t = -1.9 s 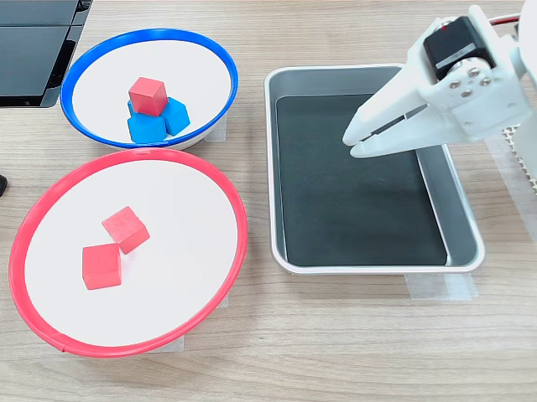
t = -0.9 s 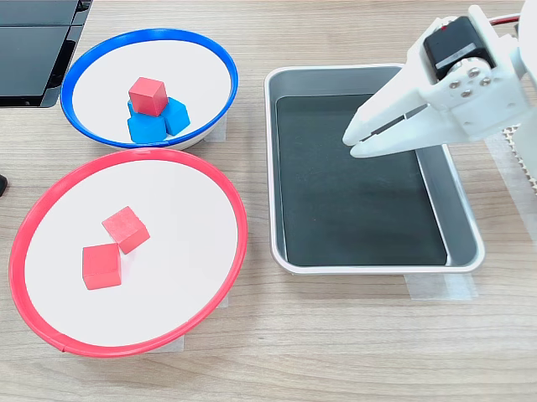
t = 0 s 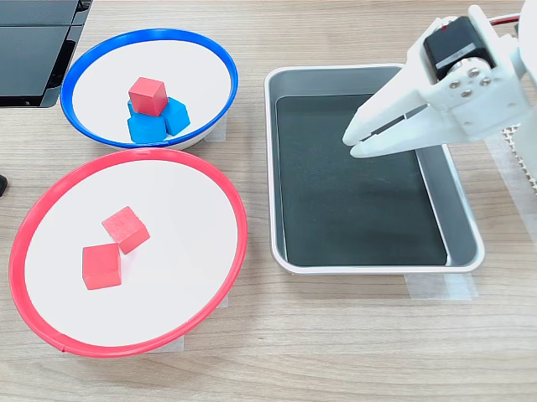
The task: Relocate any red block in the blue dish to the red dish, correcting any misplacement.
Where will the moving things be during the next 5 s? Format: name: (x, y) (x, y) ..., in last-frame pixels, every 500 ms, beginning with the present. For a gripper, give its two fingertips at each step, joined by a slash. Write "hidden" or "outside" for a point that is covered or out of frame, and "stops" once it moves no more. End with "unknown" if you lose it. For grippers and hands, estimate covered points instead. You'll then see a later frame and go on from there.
white robot gripper: (345, 142)/(352, 153) (339, 109)/(347, 121) (318, 79)/(330, 93) (241, 63)/(269, 78) (163, 48)/(208, 64) (124, 61)/(170, 78) (122, 67)/(168, 83) (124, 67)/(170, 83) (128, 78)/(173, 93) (130, 82)/(172, 98) (131, 85)/(168, 101)

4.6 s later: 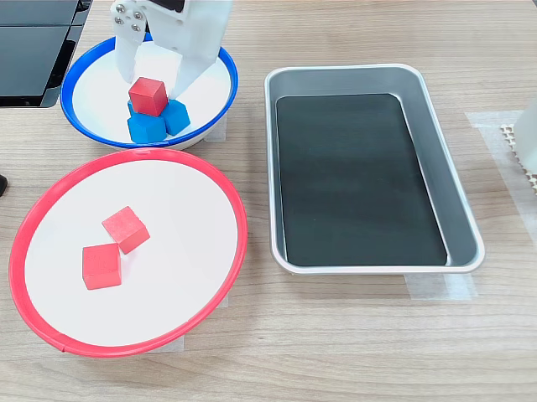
red block: (148, 96) (148, 94) (149, 91) (103, 150) (136, 226) (151, 245) (152, 258) stops
white robot gripper: (130, 83)/(171, 99) (131, 86)/(167, 102) (133, 89)/(163, 105) (75, 153)/(124, 162) (107, 233)/(160, 225) (125, 253)/(171, 239) (126, 263)/(171, 249) (104, 248)/(172, 226) (134, 115)/(169, 120) (260, 69)/(273, 83) (310, 88)/(318, 102)

